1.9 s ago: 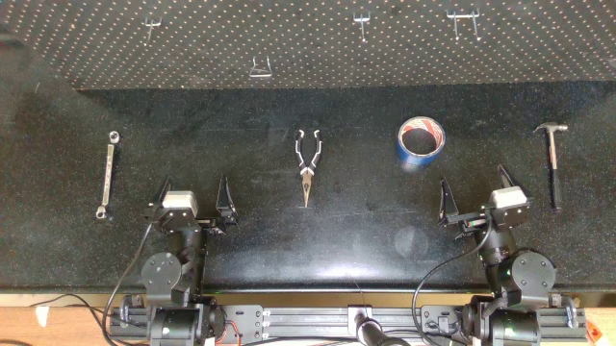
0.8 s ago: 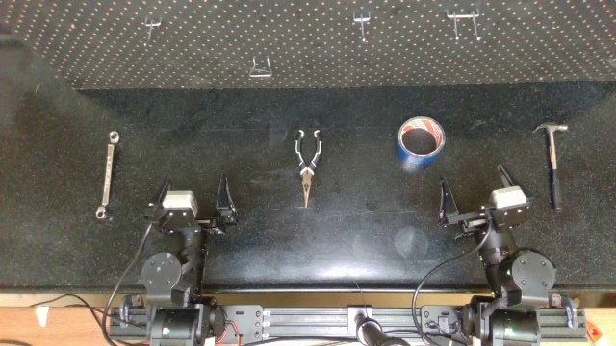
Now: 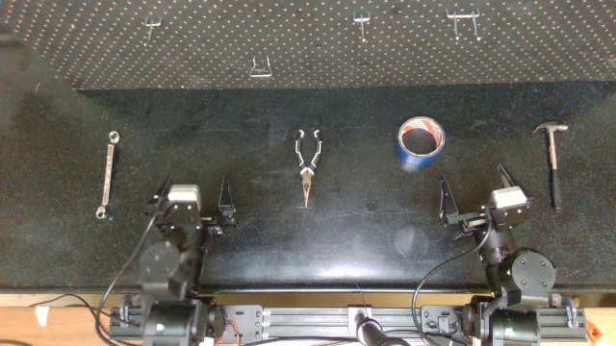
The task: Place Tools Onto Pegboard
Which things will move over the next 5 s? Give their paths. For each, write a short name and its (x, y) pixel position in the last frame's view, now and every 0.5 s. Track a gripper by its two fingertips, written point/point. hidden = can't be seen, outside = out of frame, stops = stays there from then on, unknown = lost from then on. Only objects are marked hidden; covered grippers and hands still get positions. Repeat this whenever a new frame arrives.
left gripper: (170, 175)/(225, 173) (128, 188)/(187, 183) (95, 213)/(153, 206) (91, 203)/(142, 202) (79, 177)/(125, 177) (78, 157)/(120, 158) (84, 153)/(123, 154) (90, 154)/(123, 156) (95, 156)/(124, 158) (102, 157)/(118, 158) (105, 157)/(114, 158)

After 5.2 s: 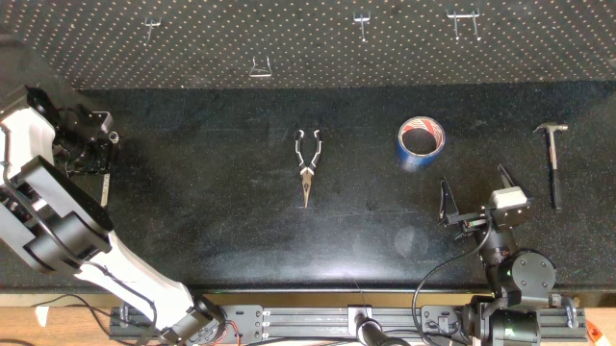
silver ring wrench: (107, 176) (75, 156) (108, 136) (141, 116) (154, 104) (153, 96) (158, 93) (157, 90) (154, 90) (155, 87) (157, 86)
left gripper: (105, 158)/(114, 159) (68, 137)/(78, 136) (102, 119)/(111, 118) (135, 101)/(145, 100) (148, 90)/(158, 89) (145, 84)/(155, 82) (150, 81)/(160, 79) (149, 78)/(159, 76) (146, 78)/(156, 76) (147, 75)/(157, 73) (150, 74)/(159, 72)

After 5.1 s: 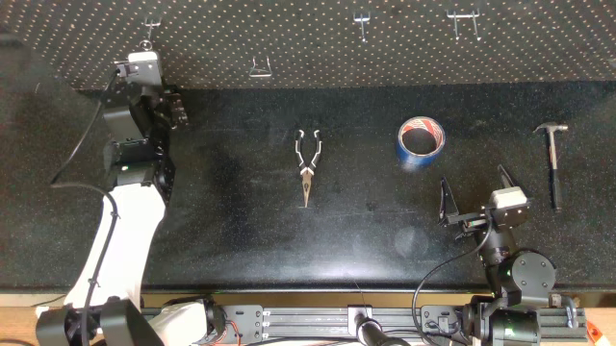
silver ring wrench: (158, 86) (161, 76) (166, 63) (169, 56) stops
left gripper: (150, 74)/(160, 72) (152, 66)/(164, 64) (150, 63)/(175, 60) (140, 95)/(186, 90) (141, 132)/(192, 125) (203, 157)/(253, 151) (275, 170)/(321, 168) (288, 159)/(332, 161) (289, 148)/(332, 150) stops

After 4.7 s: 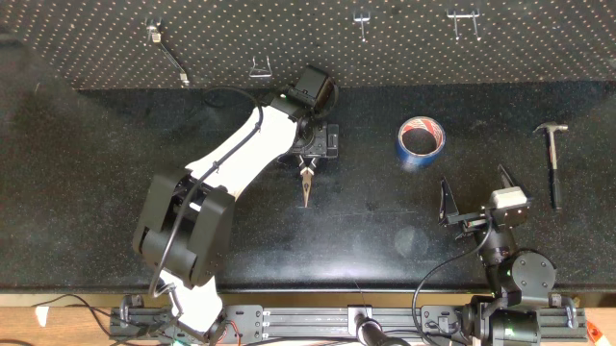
needle-nose pliers: (308, 165) (308, 165) (308, 165) (308, 165) (307, 166) (306, 166) (294, 170) (265, 178) (233, 137) (227, 96) (228, 71)
left gripper: (290, 151)/(330, 152) (290, 151)/(330, 152) (290, 151)/(330, 152) (290, 149)/(330, 150) (292, 150)/(323, 150) (294, 150)/(318, 150) (281, 152)/(307, 152) (250, 156)/(279, 158) (218, 119)/(247, 118) (211, 77)/(242, 74) (211, 48)/(242, 44)

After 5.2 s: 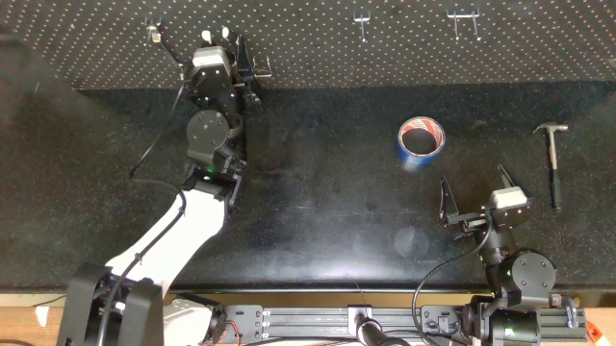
needle-nose pliers: (225, 65) (230, 58) (242, 46) (244, 47) (245, 48) (250, 55) (255, 62) (259, 67) stops
left gripper: (208, 41)/(240, 37) (212, 34)/(243, 29) (224, 23)/(255, 18) (227, 25)/(257, 21) (227, 25)/(258, 21) (207, 35)/(249, 31) (187, 46)/(239, 42) (167, 71)/(228, 67) (155, 145)/(213, 141) (157, 167)/(213, 164) (169, 175)/(222, 172)

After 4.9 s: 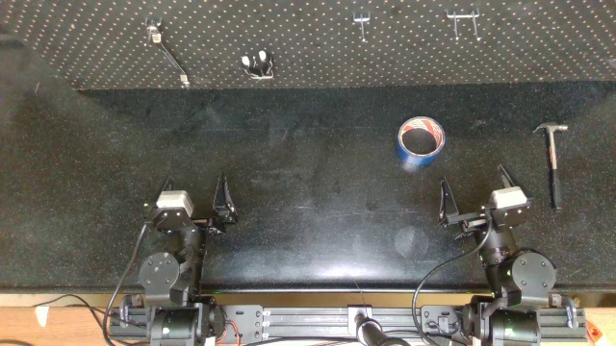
blue tape roll: (421, 141) (421, 141) (421, 141) (421, 141) (421, 141) (421, 141) (420, 140) (414, 129) (398, 98) (383, 67) (371, 44)
right gripper: (443, 177)/(500, 164) (443, 177)/(500, 164) (443, 177)/(500, 164) (446, 176)/(503, 164) (446, 161)/(502, 161) (400, 148)/(446, 144) (382, 140)/(416, 136) (388, 135)/(401, 132) (373, 110)/(384, 105) (359, 85)/(368, 79) (348, 63)/(357, 58)

